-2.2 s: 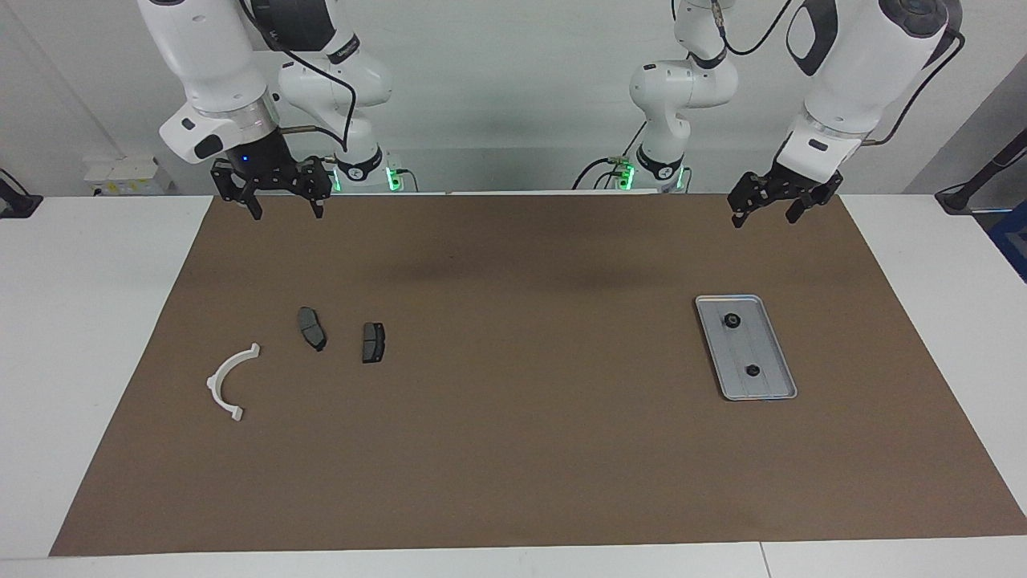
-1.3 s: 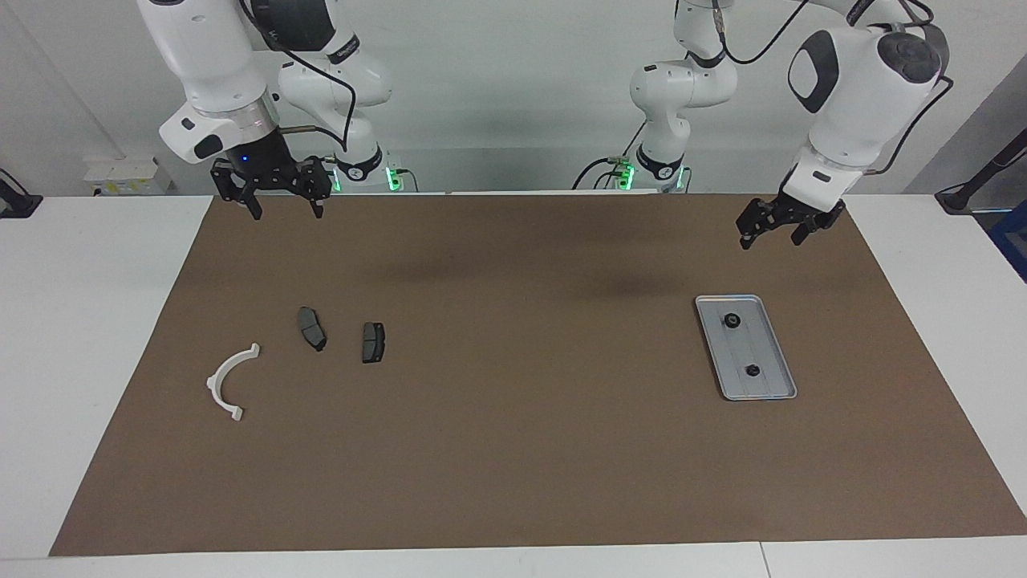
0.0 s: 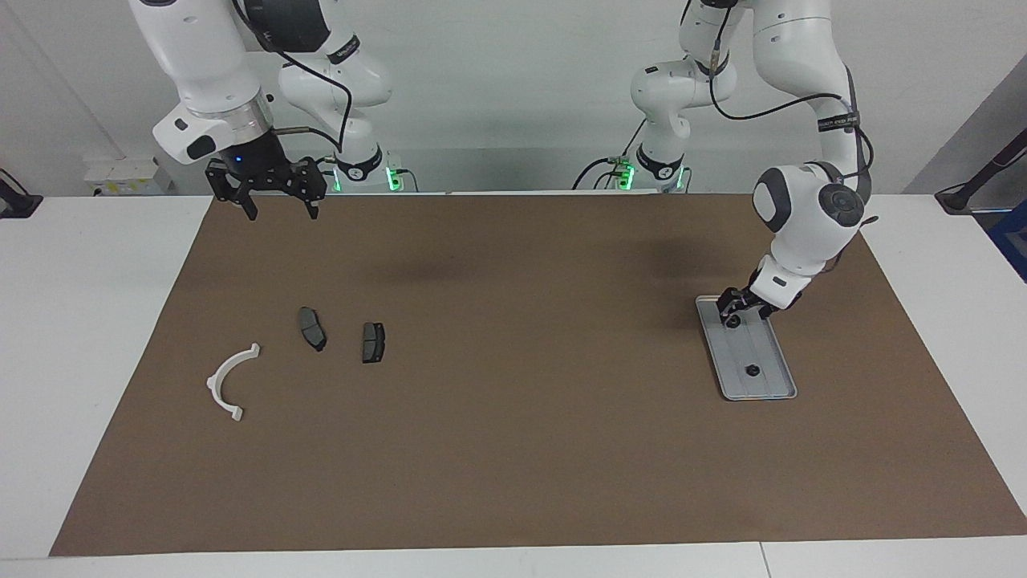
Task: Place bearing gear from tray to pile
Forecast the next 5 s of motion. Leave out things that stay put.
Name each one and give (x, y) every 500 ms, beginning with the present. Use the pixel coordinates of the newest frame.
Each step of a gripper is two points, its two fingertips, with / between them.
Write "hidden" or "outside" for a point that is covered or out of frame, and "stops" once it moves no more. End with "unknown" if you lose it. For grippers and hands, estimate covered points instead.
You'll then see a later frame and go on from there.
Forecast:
larger black bearing gear: (732, 320) (732, 320) (732, 320) (732, 320) (743, 309) (683, 296) (580, 291) (551, 313) (542, 328) stops
robot's left gripper: (725, 321)/(761, 317) (721, 319)/(756, 316) (717, 318)/(752, 315) (718, 321)/(749, 318) (735, 318)/(750, 317) (687, 298)/(703, 294) (570, 290)/(585, 285) (535, 328)/(548, 322) (532, 335)/(553, 326) (615, 320)/(659, 308) (788, 308)/(836, 303)
robot's right gripper: (256, 216)/(312, 215) (253, 216)/(310, 216) (253, 216)/(309, 216) (256, 216)/(313, 215) (255, 217)/(312, 215) (255, 221)/(312, 219) (279, 281)/(333, 279) (299, 313)/(351, 313) (300, 317)/(351, 317) (320, 314)/(370, 316) (438, 292)/(483, 302)

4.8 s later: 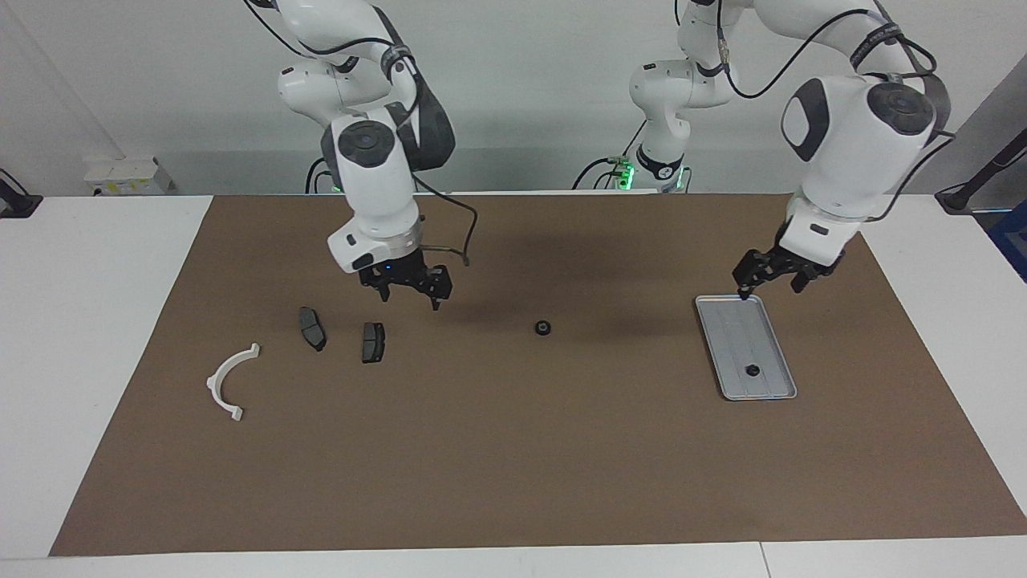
larger black bearing gear: (542, 328) (542, 328) (542, 328) (543, 328) (546, 329) (528, 332) (493, 337) (331, 352) (287, 404) (286, 424) (287, 427)
smaller black bearing gear: (753, 369) (753, 369) (753, 369) (753, 369) (753, 369) (759, 360) (770, 343) (618, 314) (539, 331) stops
robot's left gripper: (748, 296)/(797, 289) (779, 343)/(824, 339) (752, 372)/(794, 369) (729, 374)/(771, 371) (733, 373)/(774, 370) (744, 375)/(760, 373) (769, 347)/(780, 346) (617, 315)/(628, 312) (527, 336)/(537, 331) (532, 343)/(541, 339) (527, 346)/(545, 339)
robot's right gripper: (389, 299)/(435, 307) (487, 294)/(530, 308) (523, 330)/(559, 345) (531, 327)/(566, 342) (534, 330)/(562, 342) (540, 334)/(554, 341) (482, 338)/(498, 345) (317, 353)/(337, 352) (271, 410)/(291, 408) (276, 434)/(295, 432) (265, 428)/(307, 423)

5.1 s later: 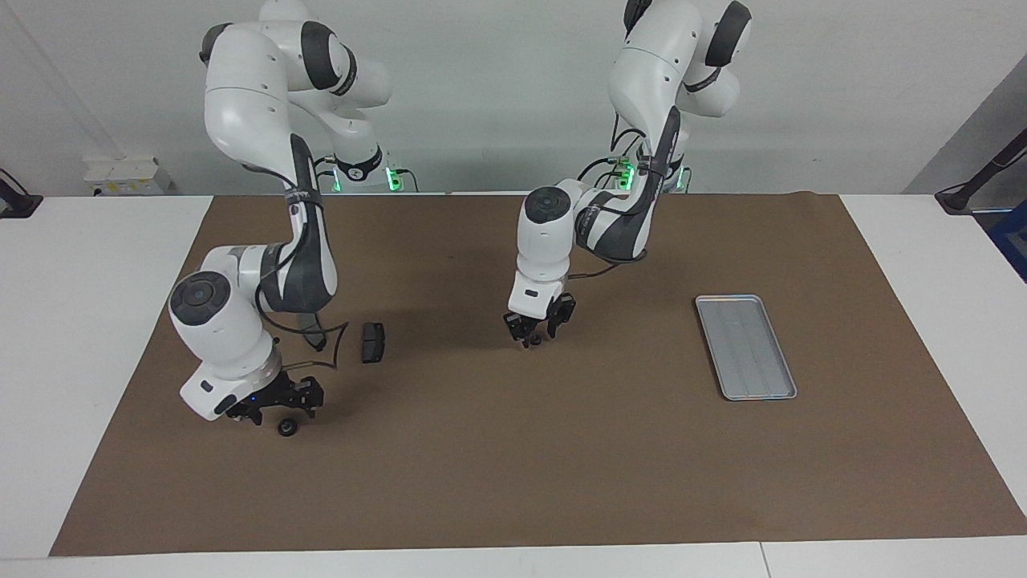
smaller black bearing gear: (536, 339) (536, 339) (536, 339) (536, 339) (536, 339) (536, 339) (514, 337) (456, 333) (388, 375) (326, 425) (327, 430)
robot's left gripper: (525, 347)/(549, 338) (619, 312)/(665, 299) (816, 269)/(866, 265) (787, 266)/(837, 265) (780, 235)/(832, 235) (735, 229)/(790, 232) (759, 224)/(812, 224) (769, 224)/(821, 222) (775, 224)/(827, 222) (774, 223)/(826, 221) (766, 222)/(818, 221)
robot's right gripper: (260, 420)/(309, 414) (284, 360)/(339, 357) (457, 314)/(504, 326) (522, 326)/(561, 343) (518, 332)/(555, 351) (518, 333)/(546, 349) (528, 338)/(538, 343) (466, 329)/(478, 333) (331, 380)/(345, 379) (321, 427)/(334, 426) (321, 433)/(334, 432)

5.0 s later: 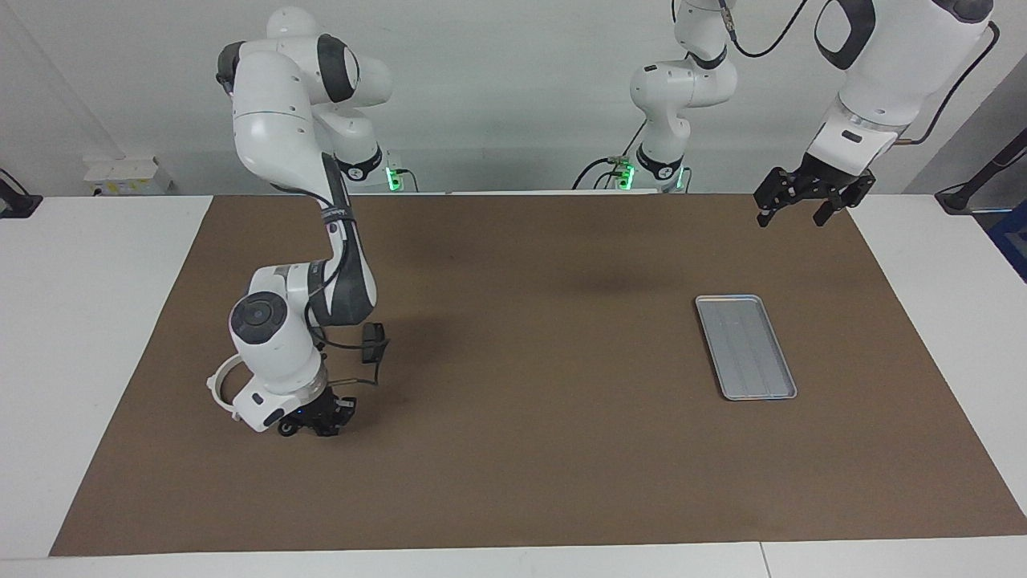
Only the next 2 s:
robot's right gripper: (321, 433)/(334, 432) (299, 423)/(344, 421) (277, 407)/(331, 405) (260, 366)/(319, 365) (247, 187)/(307, 187)

